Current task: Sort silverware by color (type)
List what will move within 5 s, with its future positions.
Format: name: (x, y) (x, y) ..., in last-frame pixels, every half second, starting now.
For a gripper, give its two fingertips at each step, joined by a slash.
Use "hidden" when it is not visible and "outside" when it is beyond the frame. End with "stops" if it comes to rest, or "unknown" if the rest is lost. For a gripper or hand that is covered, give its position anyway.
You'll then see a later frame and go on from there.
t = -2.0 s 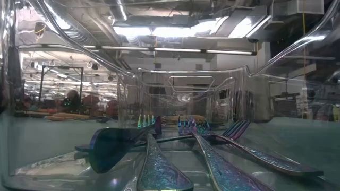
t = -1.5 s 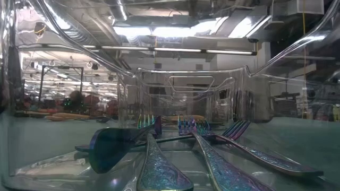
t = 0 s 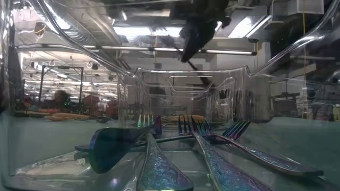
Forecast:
black fork: (187, 60) (181, 88) (182, 99) (185, 120) stops
wooden-handled fork: (78, 116) (78, 116) (78, 116) (78, 116) (78, 116) (78, 116) (78, 116) (78, 116) (78, 116) (78, 116) (91, 95)
robot's left gripper: (164, 9)/(166, 5) outside outside (106, 26)/(107, 23) (100, 54)/(102, 53) (97, 84)/(98, 84) (85, 112)/(85, 112) (85, 116)/(84, 117) (79, 121)/(78, 121) (80, 120)/(79, 121) (98, 100)/(98, 100)
robot's right gripper: (186, 60)/(186, 60) (184, 91)/(184, 91) (183, 102)/(183, 102) (181, 102)/(179, 101) (189, 80)/(187, 81) (197, 33)/(195, 34) (203, 31)/(200, 32) (204, 32)/(201, 33) (204, 32)/(201, 33) (215, 28)/(212, 29) (228, 8)/(225, 11)

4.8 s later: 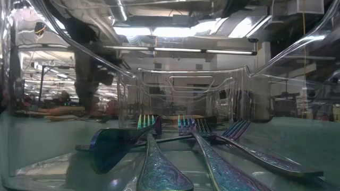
wooden-handled fork: (78, 111) (110, 72) (132, 38) (149, 8) hidden hidden hidden hidden hidden (170, 6) (178, 38)
robot's left gripper: (87, 112)/(88, 112) (120, 72)/(121, 71) (152, 18)/(152, 16) outside outside outside outside outside outside outside (140, 24)/(140, 17)
robot's right gripper: (226, 14)/(223, 15) (212, 7)/(211, 10) outside/(184, 1) outside outside outside outside outside outside outside (180, 40)/(179, 41)

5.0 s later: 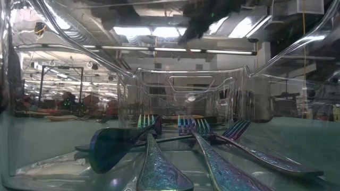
wooden-handled fork: (178, 38) (181, 62) (184, 85) (187, 105) (185, 111) (183, 118) stops
robot's left gripper: (140, 24)/(140, 17) (138, 27)/(138, 20) (138, 27)/(138, 21) (138, 27)/(138, 21) (134, 33)/(134, 27) (128, 47)/(130, 44) (128, 58)/(129, 57) (125, 79)/(126, 79) (110, 108)/(109, 109) (99, 110)/(97, 111) (93, 116)/(89, 117)
robot's right gripper: (180, 40)/(179, 41) (182, 89)/(183, 89) (183, 103)/(183, 103) (183, 103)/(183, 103) (183, 103)/(184, 103) (183, 102)/(184, 103) (192, 81)/(192, 83) (218, 46)/(216, 49) (243, 30)/(240, 32) stops

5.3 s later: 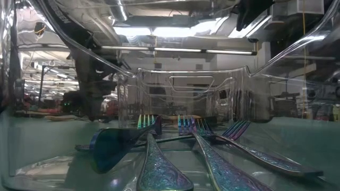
wooden-handled fork: (65, 118) (65, 118) (55, 118) stops
iridescent fork: (98, 119) (98, 119) (99, 119) (102, 117) (116, 81) (132, 47) (142, 45) (151, 51) (160, 56) (109, 132) (107, 133)
iridescent fork: (218, 161) (218, 161) (218, 161) (218, 161) (218, 161) (218, 161) (218, 161) (218, 161) (218, 161) (232, 161) (242, 161)
robot's left gripper: (97, 118)/(93, 119) (94, 123)/(91, 124) (101, 119)/(101, 119) (106, 117)/(106, 117) (119, 85)/(120, 84) (130, 47)/(130, 46) (156, 17)/(156, 16) (183, 13)/(184, 12) (160, 59)/(161, 57) (158, 64)/(163, 56) (162, 26)/(166, 15)
robot's right gripper: (243, 30)/(239, 32) (242, 30)/(239, 32) (242, 30)/(239, 32) (242, 30)/(239, 32) (243, 30)/(239, 32) (242, 30)/(239, 32) (261, 21)/(257, 24) outside outside (282, 8)/(276, 11) (271, 4)/(265, 8)

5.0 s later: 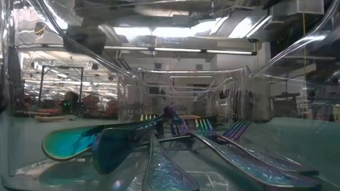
robot's left gripper: (162, 26)/(166, 15) (124, 30)/(126, 24) (92, 57)/(95, 55) (88, 66)/(90, 65) (74, 88)/(78, 88) (65, 106)/(70, 108) (69, 110)/(74, 111) (69, 112)/(73, 114) (64, 115)/(68, 116) (60, 116)/(63, 118) (60, 116)/(64, 118)
robot's right gripper: (271, 4)/(265, 8) outside outside outside outside outside/(216, 4) stops

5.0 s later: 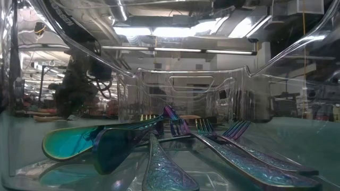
wooden-handled fork: (55, 118) (57, 119) (57, 119) (66, 116) (77, 113) (94, 103) (140, 70) (179, 35) (200, 13) (210, 5) (214, 3)
robot's left gripper: (60, 116)/(64, 118) (63, 118)/(65, 119) (68, 119)/(70, 119) (69, 121)/(71, 122) (71, 120)/(72, 120) (103, 105)/(104, 105) (138, 77)/(138, 77) (181, 34)/(181, 33) outside outside outside
robot's right gripper: outside/(216, 2) outside/(218, 4) outside/(218, 4) outside/(218, 4) outside/(218, 4) outside/(215, 2) (214, 3)/(214, 7) outside/(209, 1) outside outside outside

